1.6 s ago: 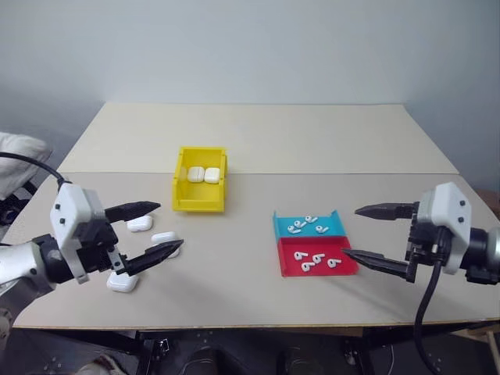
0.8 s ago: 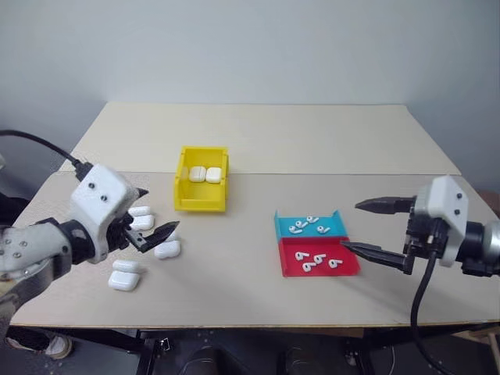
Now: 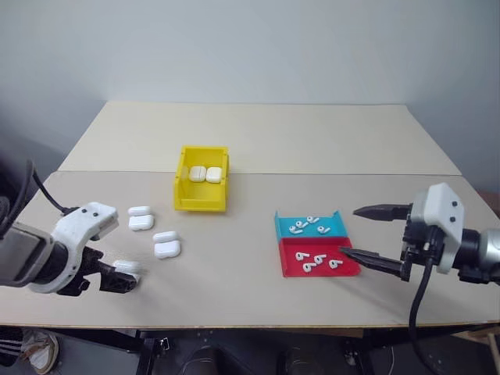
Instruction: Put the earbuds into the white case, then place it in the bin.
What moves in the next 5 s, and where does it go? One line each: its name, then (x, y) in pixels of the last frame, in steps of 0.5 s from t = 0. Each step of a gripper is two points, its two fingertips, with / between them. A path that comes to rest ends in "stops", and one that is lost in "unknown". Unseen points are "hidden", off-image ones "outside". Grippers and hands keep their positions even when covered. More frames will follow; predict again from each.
white earbud charging case: (125, 276) (125, 276) (126, 276) (126, 279) (127, 284) (146, 278) (182, 261) (213, 249) (225, 259) stops
left gripper: (119, 264)/(137, 283) (119, 269)/(144, 281) (119, 273)/(152, 280) (118, 277)/(150, 282) (117, 281)/(145, 287) (141, 273)/(161, 284) (185, 252)/(194, 274) (222, 237)/(221, 268) (226, 248)/(222, 278) stops
right gripper: (352, 213)/(338, 249) (351, 215)/(337, 252) (350, 218)/(335, 255) (350, 218)/(335, 255) (349, 218)/(334, 255) (349, 216)/(333, 253) (348, 215)/(332, 252) (347, 215)/(331, 252) (346, 219)/(330, 257) (348, 216)/(332, 253) (348, 215)/(332, 253)

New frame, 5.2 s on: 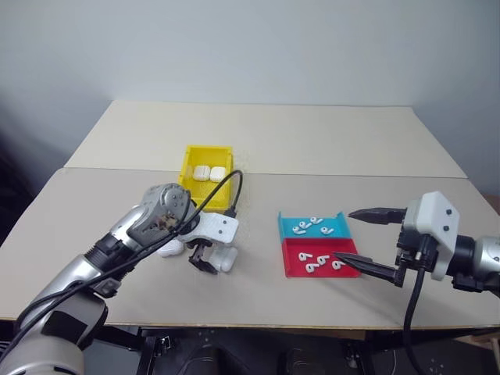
white earbud charging case: (223, 259) (223, 259) (222, 257) (225, 219) (231, 201) (228, 248) (225, 252) (225, 253) (226, 253) (225, 253) (227, 238)
left gripper: (222, 245)/(218, 273) (220, 245)/(215, 274) (222, 245)/(218, 273) (229, 211)/(231, 235) (242, 194)/(242, 220) (232, 237)/(236, 264) (230, 241)/(227, 267) (223, 239)/(219, 266) (220, 238)/(216, 266) (221, 239)/(217, 266) (226, 227)/(223, 252)
right gripper: (348, 215)/(333, 253) (348, 215)/(332, 253) (348, 216)/(332, 254) (349, 216)/(333, 254) (344, 208)/(328, 246) (335, 209)/(317, 246) (338, 220)/(321, 260) (335, 221)/(318, 260) (334, 222)/(316, 261) stops

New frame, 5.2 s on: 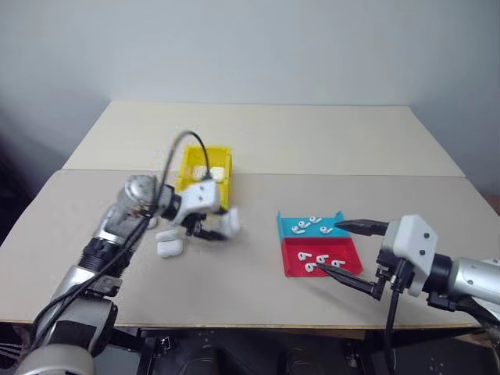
white earbud charging case: (229, 223) (259, 162) (258, 199) (259, 206) (245, 220) (248, 218) (258, 205) (267, 197) (268, 195) (266, 194) (258, 193)
white earbud: (311, 267) (309, 266) (309, 266) (309, 266) (310, 267) (310, 269) (313, 194) (288, 170) (278, 176) (272, 187) (263, 186)
left gripper: (230, 214)/(228, 238) (260, 157)/(274, 181) (260, 193)/(269, 224) (262, 199)/(270, 231) (248, 212)/(255, 246) (251, 209)/(259, 243) (261, 198)/(270, 232) (268, 190)/(278, 224) (269, 188)/(279, 222) (267, 187)/(277, 221) (259, 187)/(270, 220)
right gripper: (334, 225)/(315, 264) (328, 208)/(313, 244) (319, 227)/(315, 265) (312, 245)/(316, 266) (307, 256)/(312, 277) (305, 264)/(307, 274) (310, 189)/(306, 198) (286, 165)/(281, 175) (278, 167)/(270, 185) (276, 172)/(263, 205) (283, 189)/(277, 214)

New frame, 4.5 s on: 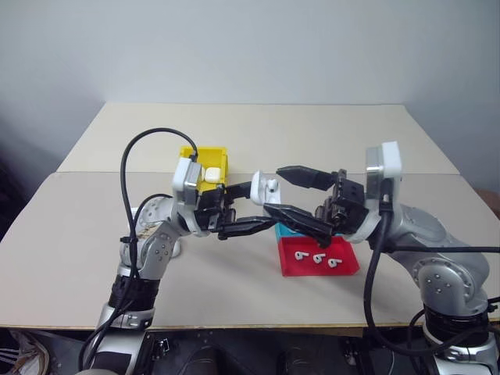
white earbud charging case: (266, 194) (258, 193) (250, 193) (245, 193) (243, 194) (244, 195) (257, 185) (272, 178) (270, 177) (272, 184) (274, 188)
white earbud: (272, 187) (263, 186) (253, 185) (247, 185) (246, 186) (247, 187) (260, 176) (275, 170) (274, 170) (275, 177) (275, 181)
white earbud: hidden hidden hidden (295, 223) (295, 223) (293, 219) (294, 180) (281, 166) (277, 183) (278, 188) (277, 192)
left gripper: (267, 187)/(277, 221) (259, 187)/(270, 220) (251, 187)/(264, 218) (246, 187)/(259, 217) (244, 188)/(258, 219) (245, 189)/(259, 219) (258, 180)/(272, 210) (273, 175)/(287, 202) stops
right gripper: (276, 172)/(263, 205) (283, 189)/(277, 214) (291, 207)/(290, 223) (294, 218)/(297, 229) (293, 219)/(295, 227) (288, 216)/(290, 223) (291, 177)/(289, 185) (280, 163)/(274, 173) (280, 173)/(270, 202) (300, 140)/(293, 162) (264, 172)/(264, 180)

